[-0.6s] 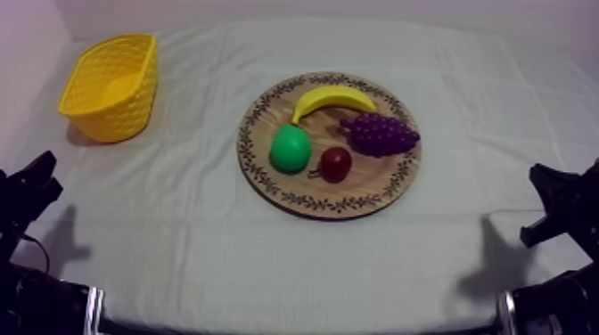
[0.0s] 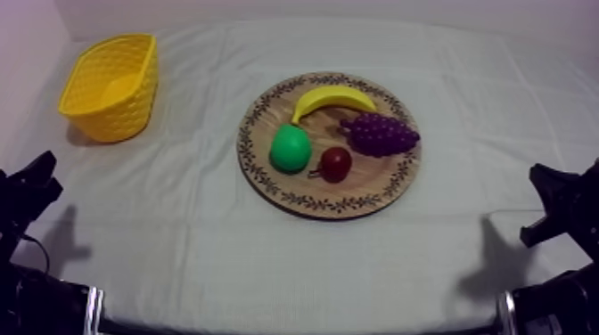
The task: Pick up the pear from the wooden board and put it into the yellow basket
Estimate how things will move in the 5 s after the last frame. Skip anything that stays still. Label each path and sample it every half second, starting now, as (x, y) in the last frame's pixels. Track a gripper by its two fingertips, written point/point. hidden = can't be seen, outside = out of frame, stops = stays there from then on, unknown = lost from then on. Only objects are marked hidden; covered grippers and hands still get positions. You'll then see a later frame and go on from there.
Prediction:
robot's left gripper: (45, 157)/(45, 157) (45, 157)/(45, 157) (45, 157)/(45, 157) (37, 143)/(37, 143) (29, 61)/(31, 60) (97, 7)/(100, 6) (189, 31)/(193, 31) (228, 59)/(243, 59) (223, 59)/(285, 58) (244, 91)/(309, 97) (251, 131)/(309, 143)

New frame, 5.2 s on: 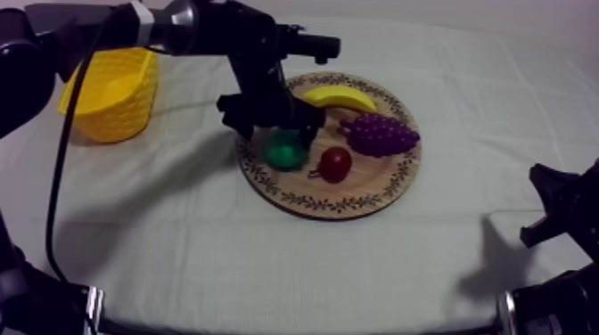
green pear: (285, 148) (282, 147) (283, 146) (208, 89) (134, 31) (117, 84) (127, 96) stops
robot's left gripper: (250, 137)/(307, 149) (258, 143)/(307, 156) (265, 146)/(304, 157) (212, 81)/(256, 85) (115, 27)/(156, 23) (80, 56)/(127, 49) (64, 41)/(115, 34) (15, 38)/(49, 27) (11, 90)/(14, 89) (48, 156)/(48, 156) (51, 158)/(51, 157)

